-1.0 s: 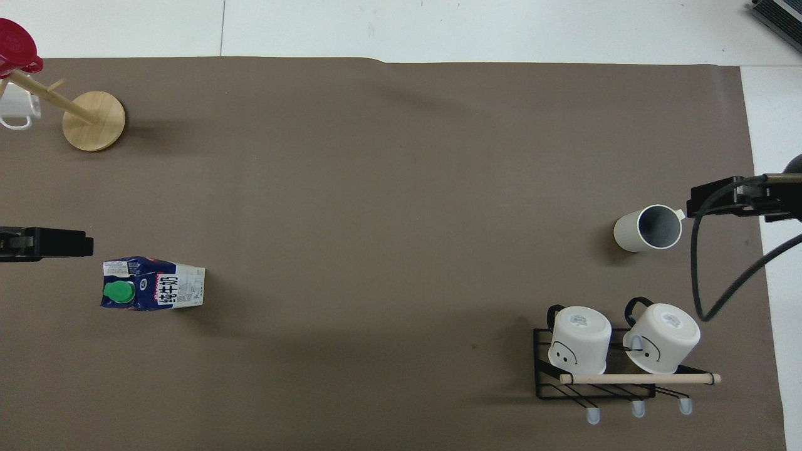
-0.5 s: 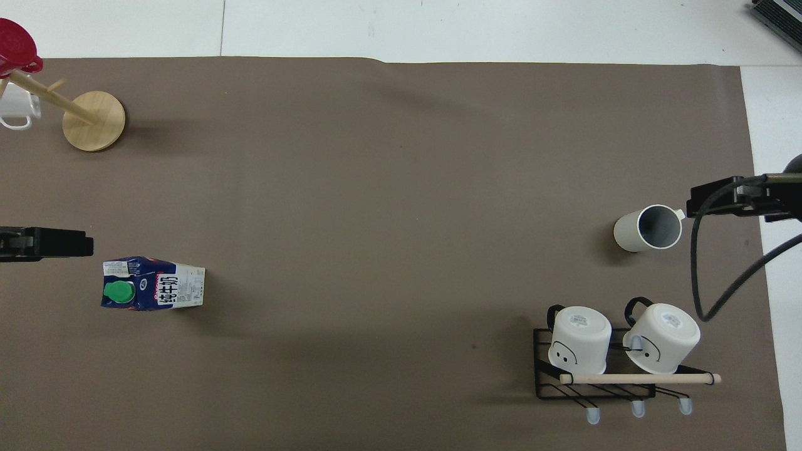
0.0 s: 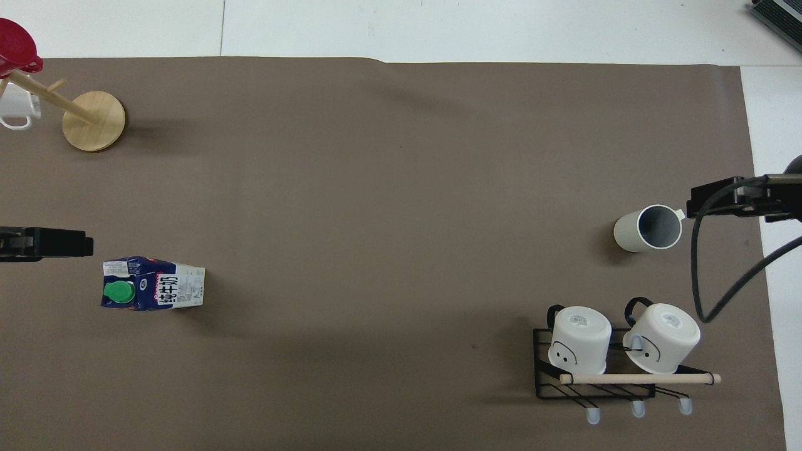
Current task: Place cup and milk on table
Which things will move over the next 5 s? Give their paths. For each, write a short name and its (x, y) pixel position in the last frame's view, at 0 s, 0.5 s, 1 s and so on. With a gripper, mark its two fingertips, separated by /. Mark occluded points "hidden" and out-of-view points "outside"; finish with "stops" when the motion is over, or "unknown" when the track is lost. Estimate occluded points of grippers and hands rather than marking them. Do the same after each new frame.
white cup with dark interior: (648, 228) (648, 228) (648, 228) (648, 228) (648, 228) (648, 228) (648, 228) (646, 227) (640, 223) (537, 217) hidden
robot's left gripper: (87, 247)/(15, 251) (87, 247)/(15, 251) (87, 247)/(15, 251) (88, 252)/(16, 256) (88, 258)/(17, 260) (97, 268)/(28, 266) (119, 277)/(55, 276) (140, 281)/(81, 279) (152, 287)/(97, 282) (156, 293)/(103, 288) (149, 291)/(117, 288)
robot's right gripper: (768, 212)/(694, 208) (793, 212)/(718, 204) (784, 201)/(711, 194) (759, 199)/(692, 191) (716, 195)/(659, 188) (677, 210)/(628, 204) (651, 226)/(614, 222) (631, 226)/(629, 226) (616, 214)/(614, 215) (519, 206)/(517, 206) (425, 233)/(423, 233)

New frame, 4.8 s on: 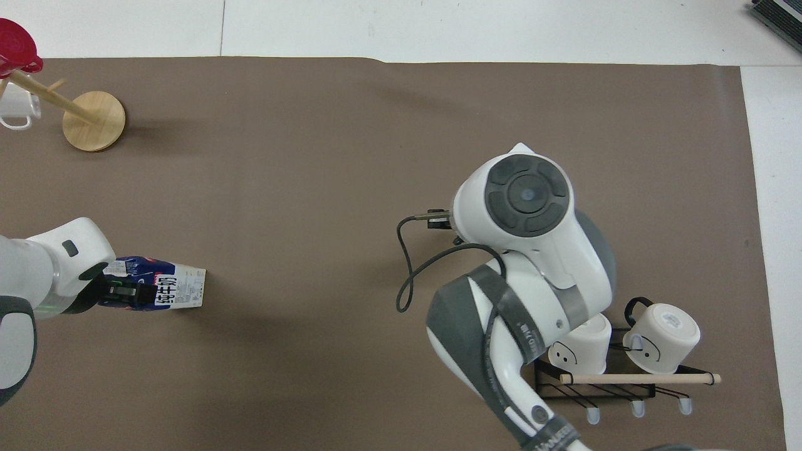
blue milk carton with green cap: (153, 283) (149, 284) (132, 279) (125, 275) (150, 265) (205, 265) (272, 279) (301, 286) (307, 286) stops
robot's left gripper: (152, 292)/(112, 288) (147, 290)/(119, 287) (134, 286)/(107, 285) (123, 277)/(97, 276) (147, 265)/(121, 267) (256, 277)/(230, 281) (301, 292)/(276, 296) (306, 283)/(284, 287) (322, 285)/(281, 292) (316, 274)/(263, 284) (230, 247)/(166, 254)
robot's right gripper: (463, 223)/(460, 223) (384, 254)/(382, 254) (372, 272)/(370, 271) (385, 278)/(361, 267) (418, 243)/(372, 218) (535, 214)/(479, 189) (713, 196)/(645, 181) (739, 207)/(669, 197) (747, 209)/(675, 199) stops

